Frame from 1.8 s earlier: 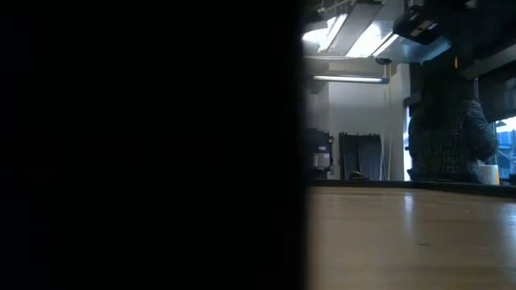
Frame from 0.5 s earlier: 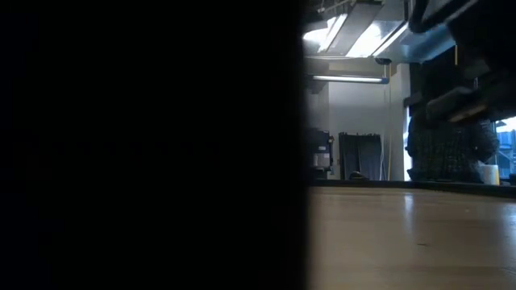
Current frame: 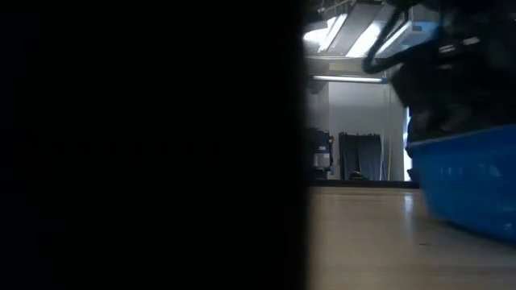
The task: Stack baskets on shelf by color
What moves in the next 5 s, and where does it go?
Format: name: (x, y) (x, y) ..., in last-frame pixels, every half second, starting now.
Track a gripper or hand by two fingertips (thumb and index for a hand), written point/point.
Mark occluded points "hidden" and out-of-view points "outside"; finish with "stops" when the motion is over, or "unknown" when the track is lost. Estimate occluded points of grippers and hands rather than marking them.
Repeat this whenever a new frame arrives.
blue plastic basket: (482, 182) (348, 144) hidden hidden hidden hidden hidden hidden hidden hidden hidden
robot gripper: (453, 157)/(461, 157) (359, 131)/(365, 131) (292, 146)/(297, 148) outside outside outside outside outside outside outside outside

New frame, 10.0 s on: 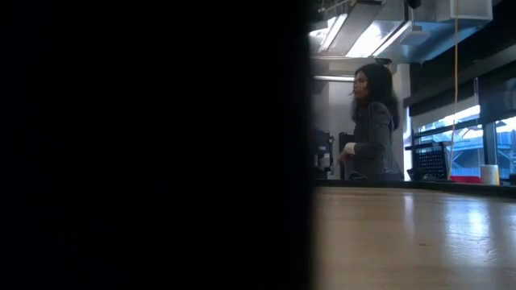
human hand: (339, 156)/(339, 164) (330, 153)/(328, 160) (326, 151)/(322, 158) outside outside outside outside outside outside outside outside

